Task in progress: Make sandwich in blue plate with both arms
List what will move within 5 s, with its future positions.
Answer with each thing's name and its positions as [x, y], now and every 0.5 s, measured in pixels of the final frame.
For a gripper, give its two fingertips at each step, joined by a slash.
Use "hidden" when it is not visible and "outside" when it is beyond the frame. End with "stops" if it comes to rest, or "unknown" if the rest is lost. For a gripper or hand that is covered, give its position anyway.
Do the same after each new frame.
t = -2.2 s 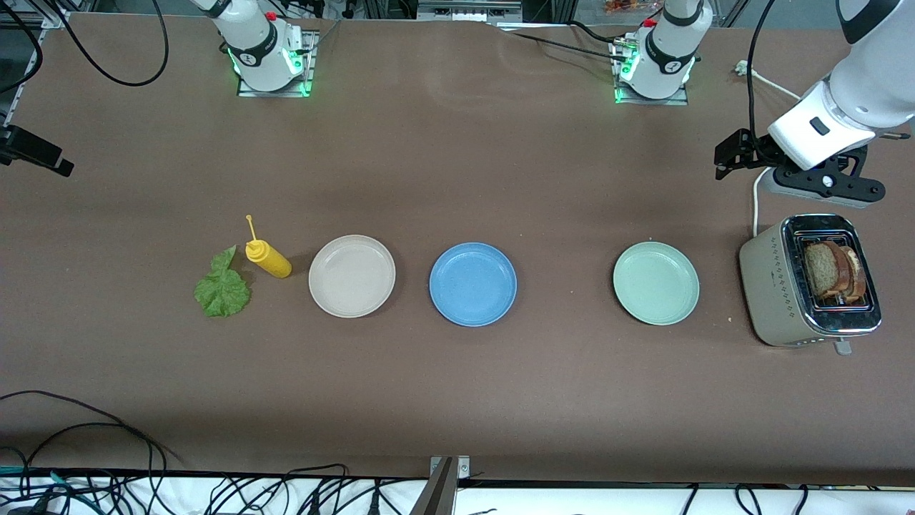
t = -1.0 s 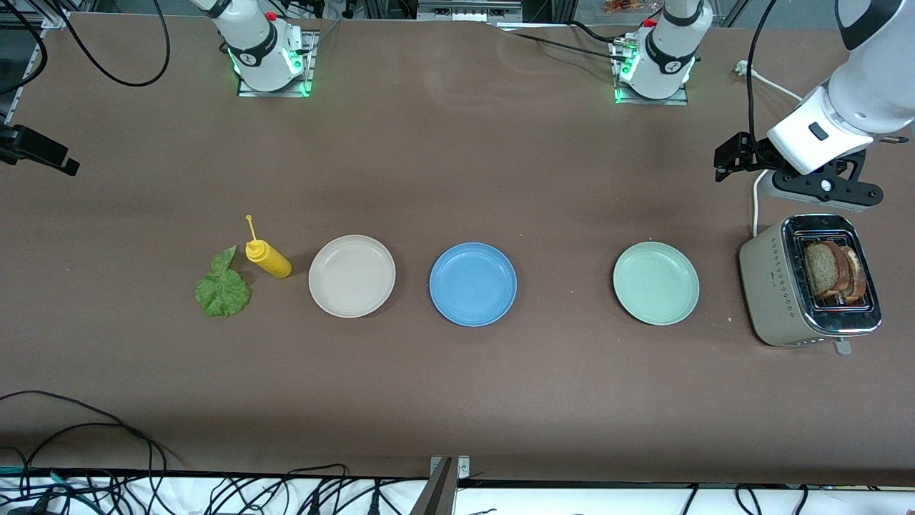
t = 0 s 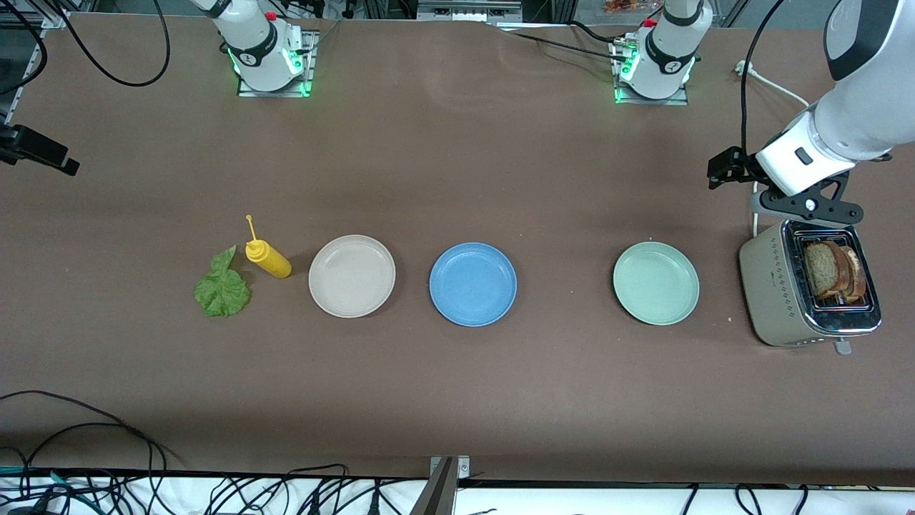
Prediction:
robot's left gripper: [713, 183]/[767, 194] [714, 183]/[767, 194] [764, 208]/[818, 213] [801, 258]/[851, 266] [805, 287]/[854, 295] [803, 289]/[850, 297] [804, 287]/[850, 293] [792, 271]/[835, 276] [805, 258]/[842, 261] [818, 257]/[824, 258] [828, 255]/[833, 256]

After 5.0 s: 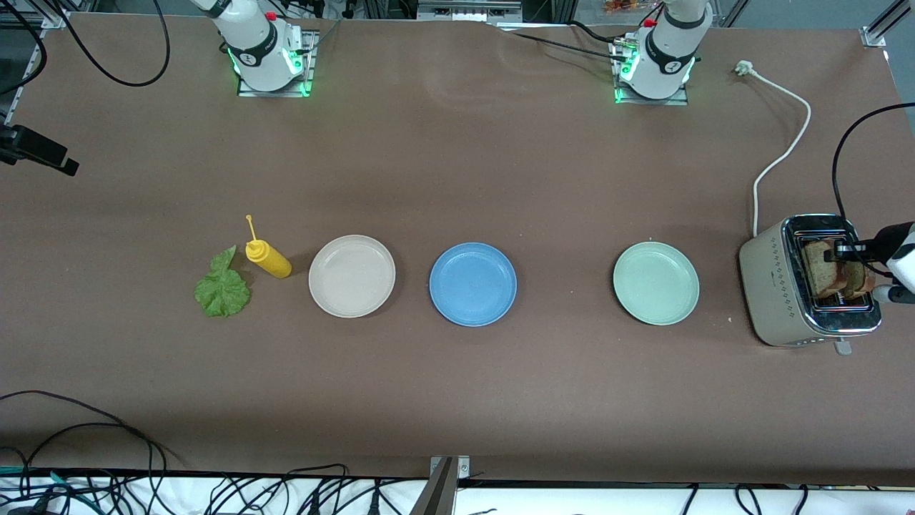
slice of bread: [825, 267] [840, 252] [779, 249] [639, 233] [531, 251] [479, 272] [466, 272] [468, 274] stops
robot's left gripper: [826, 256]/[831, 256] [862, 230]/[866, 230] [810, 223]/[815, 225] [656, 212]/[660, 215] [544, 239]/[547, 241] [484, 260]/[487, 261] [479, 259]/[481, 260] [484, 267]/[495, 275] [517, 282]/[544, 303] [572, 284]/[602, 307] [645, 293]/[684, 314]
robot's right gripper: [18, 159]/[73, 169] [19, 159]/[74, 170] [20, 160]/[75, 170] [20, 160]/[75, 170] [20, 160]/[75, 170] [17, 159]/[71, 170] [19, 159]/[74, 170] [22, 160]/[77, 170] [61, 166]/[115, 173] [73, 171]/[126, 177] [71, 173]/[125, 175]

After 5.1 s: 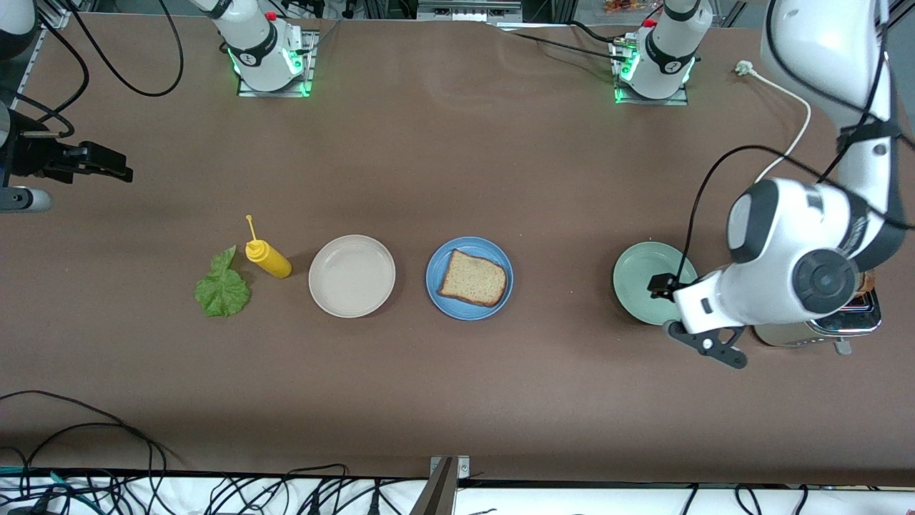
green lettuce leaf: [222, 288] [222, 288] [222, 288] [222, 288] [222, 288] [222, 288] [222, 288] [223, 286] [229, 278] [222, 268] [200, 250]
robot's left gripper: [655, 292]/[698, 314] [695, 255]/[745, 278] [705, 240]/[758, 262] [697, 225]/[749, 243] [696, 204]/[747, 219] [703, 204]/[755, 219] [727, 199]/[782, 213] [751, 190]/[808, 202] stops
robot's right gripper: [73, 177]/[127, 176] [70, 214]/[123, 209] [83, 253]/[130, 245] [131, 289]/[173, 280] [192, 309]/[229, 301] [203, 318]/[239, 305] [186, 321]/[221, 305] [199, 319]/[231, 304] [219, 307]/[226, 304] [213, 296]/[215, 295] [191, 279]/[193, 278]

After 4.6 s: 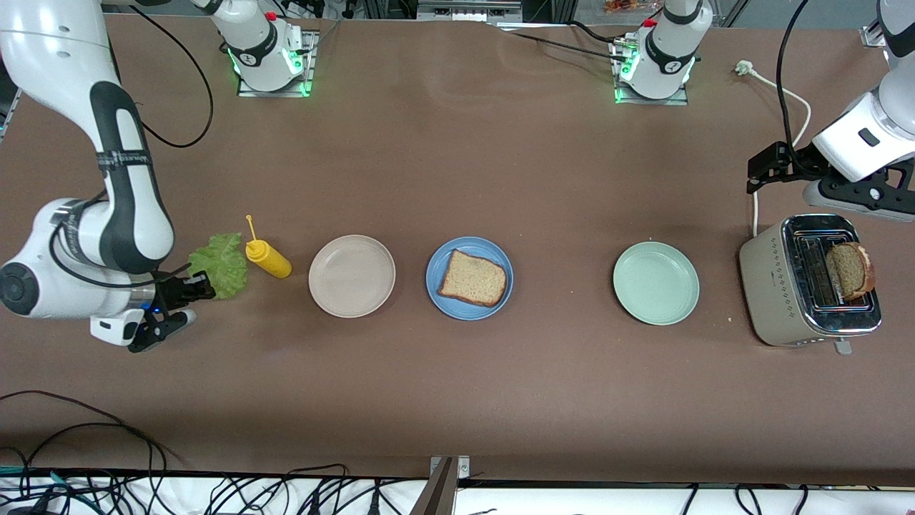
green lettuce leaf: [219, 266] [203, 247] [267, 242] [331, 237] [395, 234] [455, 243] [478, 254] [470, 263] [471, 272] stops
robot's right gripper: [209, 294]/[211, 293] [189, 275]/[190, 274] [218, 258]/[220, 257] [308, 253]/[310, 253] [381, 262]/[383, 261] [451, 261]/[453, 261] [458, 274]/[460, 274] [450, 286]/[452, 286] [452, 295]/[455, 295] [438, 296]/[467, 298] [395, 297]/[434, 290]

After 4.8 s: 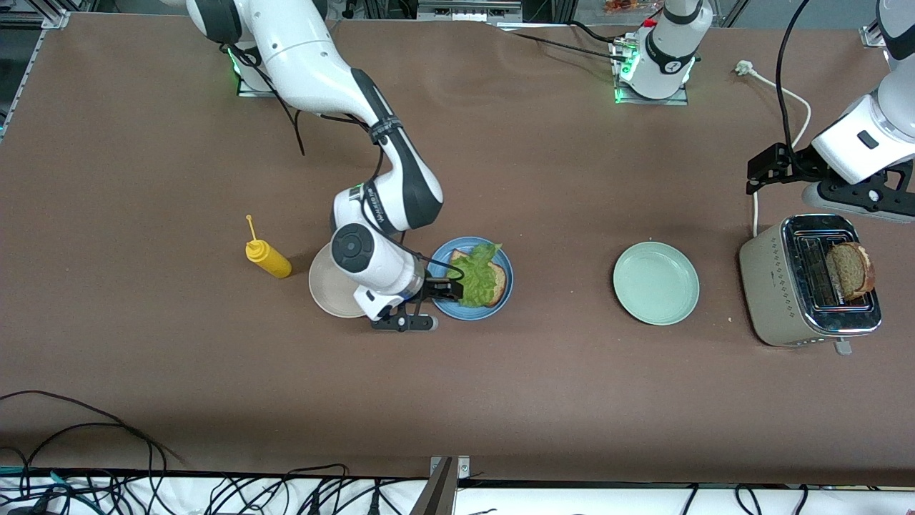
yellow mustard bottle: [267, 257] hidden hidden [267, 257] [267, 257] [267, 257] [267, 257] [267, 257] [267, 257] [268, 263] [289, 273]
robot's right gripper: [417, 298]/[455, 298] [353, 295]/[392, 280] [286, 270]/[322, 243] [241, 264]/[264, 224] [204, 269]/[213, 225] [209, 267]/[206, 224] [224, 269]/[219, 229] [244, 274]/[238, 237] [267, 282]/[261, 246] [281, 285]/[278, 254] [293, 287]/[292, 273]

